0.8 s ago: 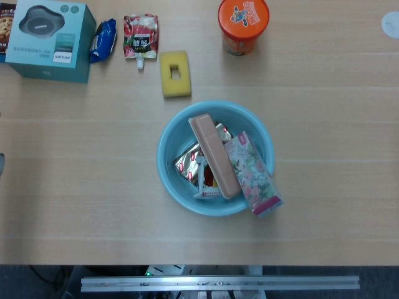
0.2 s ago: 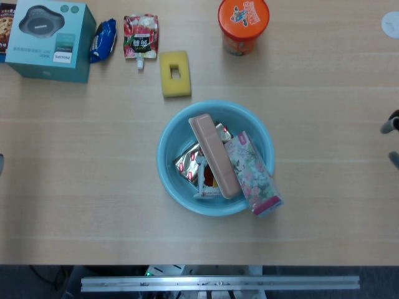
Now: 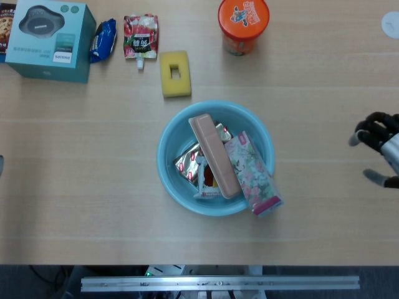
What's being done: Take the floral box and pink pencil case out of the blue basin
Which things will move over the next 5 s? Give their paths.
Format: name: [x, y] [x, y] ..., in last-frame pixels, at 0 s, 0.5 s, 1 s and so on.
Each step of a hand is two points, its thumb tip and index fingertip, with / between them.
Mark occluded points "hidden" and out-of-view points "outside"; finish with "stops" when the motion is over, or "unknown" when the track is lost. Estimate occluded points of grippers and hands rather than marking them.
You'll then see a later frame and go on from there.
floral box: [253, 173] [253, 173] [253, 173] [251, 166] [266, 136] [296, 93] [297, 88] [287, 83] stops
right robot hand: [365, 173]/[351, 143] [314, 196]/[274, 163] [279, 199]/[242, 175] [269, 186]/[240, 167] [279, 156]/[254, 134] [307, 114]/[285, 87] [308, 101]/[291, 82] [292, 106]/[260, 68] [250, 134]/[214, 105] [232, 153]/[196, 132] [224, 158]/[186, 140]

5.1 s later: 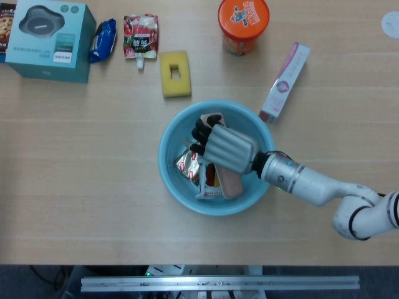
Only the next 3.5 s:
pink pencil case: [222, 156] [222, 156] [222, 150] [248, 111] [271, 77] [268, 69] [247, 67] [247, 67]
right robot hand: [223, 159]/[185, 141] [223, 158]/[196, 153] [221, 158]/[198, 157] [247, 121]/[228, 114] [271, 86]/[254, 73] [273, 76]/[254, 56] [294, 73]/[270, 32] [377, 80]/[363, 33]

